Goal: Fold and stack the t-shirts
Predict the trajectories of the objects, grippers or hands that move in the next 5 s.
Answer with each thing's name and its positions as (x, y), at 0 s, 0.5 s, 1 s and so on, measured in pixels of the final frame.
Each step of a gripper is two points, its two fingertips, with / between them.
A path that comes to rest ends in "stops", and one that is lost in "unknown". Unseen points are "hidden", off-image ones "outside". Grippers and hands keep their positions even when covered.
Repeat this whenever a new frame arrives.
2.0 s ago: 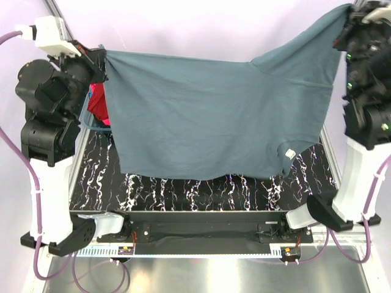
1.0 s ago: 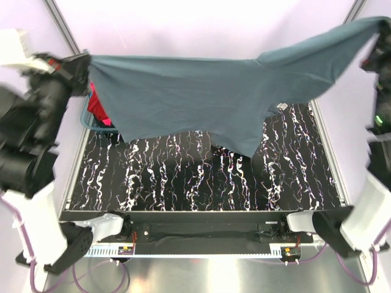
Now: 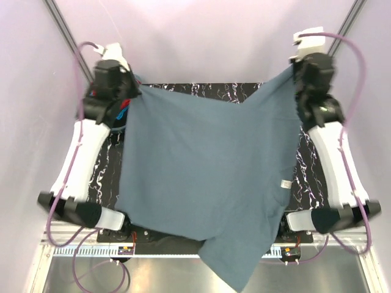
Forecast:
grey-blue t-shirt: (211, 171) (214, 166) (214, 159) (213, 150) stops
robot's left gripper: (136, 84)/(136, 84) (155, 106)/(155, 106) (157, 95)/(157, 95) (155, 95)/(155, 95) (155, 95)/(155, 95) (155, 99)/(155, 99) (153, 97)/(153, 97) (153, 99)/(153, 99) stops
robot's right gripper: (307, 62)/(307, 62) (276, 88)/(276, 88) (274, 76)/(274, 76) (272, 73)/(272, 73) (271, 74)/(271, 74) (271, 78)/(271, 78) (276, 77)/(276, 77) (275, 80)/(275, 80) (273, 80)/(273, 80) (271, 80)/(271, 80) (270, 85)/(270, 85)

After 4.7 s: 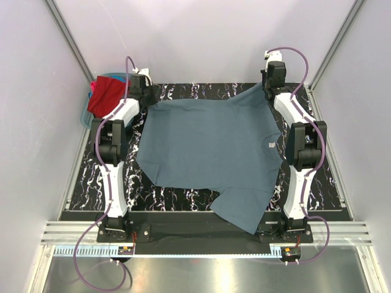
grey-blue t-shirt: (213, 151) (213, 153) (213, 155) (213, 158) (213, 160) (213, 162) (213, 162) (213, 161) (214, 160) stops
robot's left gripper: (155, 100)/(155, 100) (154, 99)/(154, 99) (152, 108)/(152, 108) (150, 110)/(150, 110) (149, 110)/(149, 110) (148, 114)/(148, 114) (146, 114)/(146, 114) (146, 113)/(146, 113) (146, 110)/(146, 110) (146, 111)/(146, 111) (146, 113)/(146, 113)
robot's right gripper: (270, 81)/(270, 81) (271, 90)/(271, 90) (274, 102)/(274, 102) (277, 109)/(277, 109) (278, 120)/(278, 120) (279, 124)/(279, 124) (280, 124)/(280, 124) (279, 118)/(279, 118) (279, 113)/(279, 113) (281, 110)/(281, 110) (283, 101)/(283, 101)

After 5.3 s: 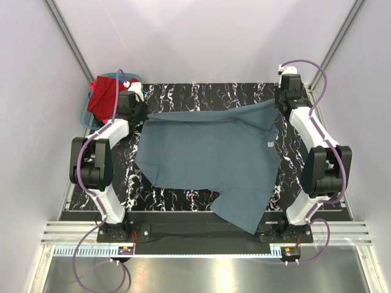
robot's left gripper: (146, 113)/(146, 113) (146, 113)/(146, 113) (147, 113)/(147, 113) (146, 113)/(146, 113) (146, 115)/(146, 115) (145, 115)/(145, 115) (145, 115)/(145, 115) (145, 113)/(145, 113) (146, 116)/(146, 116) (145, 120)/(145, 120) (146, 122)/(146, 122)
robot's right gripper: (283, 101)/(283, 101) (282, 99)/(282, 99) (283, 103)/(283, 103) (283, 103)/(283, 103) (283, 108)/(283, 108) (282, 108)/(282, 108) (283, 104)/(283, 104) (283, 106)/(283, 106) (282, 113)/(282, 113) (279, 126)/(279, 126) (277, 131)/(277, 131)

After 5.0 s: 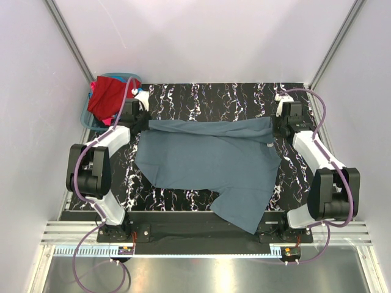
robot's left gripper: (146, 122)/(146, 122) (133, 123)/(152, 124) (157, 126)/(174, 120) (162, 133)/(178, 126) (160, 132)/(178, 125) (160, 131)/(178, 125) (159, 132)/(177, 126) (160, 134)/(178, 128) (162, 134)/(181, 129) (162, 137)/(181, 132) (160, 121)/(179, 115)
robot's right gripper: (277, 132)/(277, 132) (266, 127)/(287, 127) (253, 126)/(270, 132) (240, 125)/(252, 129) (240, 132)/(250, 135) (240, 134)/(244, 135) (242, 141)/(243, 141) (235, 154)/(239, 155) (232, 140)/(247, 145) (238, 152)/(249, 154) (236, 121)/(255, 126)

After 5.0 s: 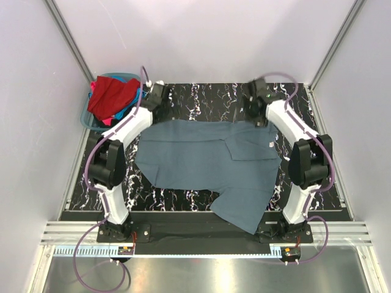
grey-blue t-shirt: (214, 163) (214, 163) (216, 159) (222, 150) (224, 144) stops
robot's left gripper: (160, 121)/(179, 115) (152, 124)/(169, 117) (154, 128)/(171, 121) (162, 116)/(177, 108) (160, 106)/(177, 102) (164, 135)/(182, 137) (165, 143)/(179, 143) (166, 147)/(177, 146) (170, 149)/(170, 149) (168, 147)/(168, 147) (162, 149)/(162, 149)
robot's right gripper: (236, 121)/(255, 126) (247, 123)/(264, 128) (250, 122)/(267, 128) (253, 105)/(269, 111) (253, 93)/(270, 100) (263, 120)/(281, 130) (262, 139)/(280, 150) (261, 142)/(279, 152) (265, 147)/(283, 158) (265, 179)/(282, 192) (263, 186)/(276, 196)

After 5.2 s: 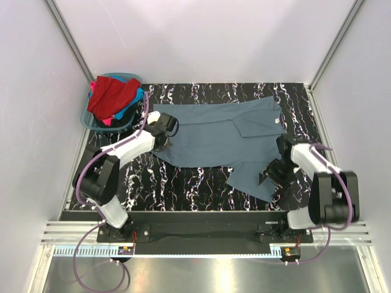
grey-blue t-shirt: (224, 141) (224, 141) (224, 141) (224, 141) (223, 140) (223, 140) (222, 140) (221, 141) (221, 141) (221, 141) (222, 131)
robot's left gripper: (162, 148)/(162, 148) (162, 148)/(162, 148) (160, 148)/(160, 148) (157, 149)/(157, 149) (151, 146)/(151, 146) (149, 145)/(149, 145) (149, 145)/(149, 145) (136, 155)/(155, 147) (159, 106)/(177, 101) (161, 115)/(176, 108) (166, 106)/(179, 97)
robot's right gripper: (260, 184)/(272, 196) (261, 188)/(268, 204) (262, 186)/(272, 201) (260, 186)/(273, 201) (254, 181)/(266, 195) (260, 191)/(266, 199) (256, 192)/(266, 202) (252, 130)/(266, 144) (254, 116)/(268, 125) (250, 113)/(264, 121) (250, 101)/(264, 111)

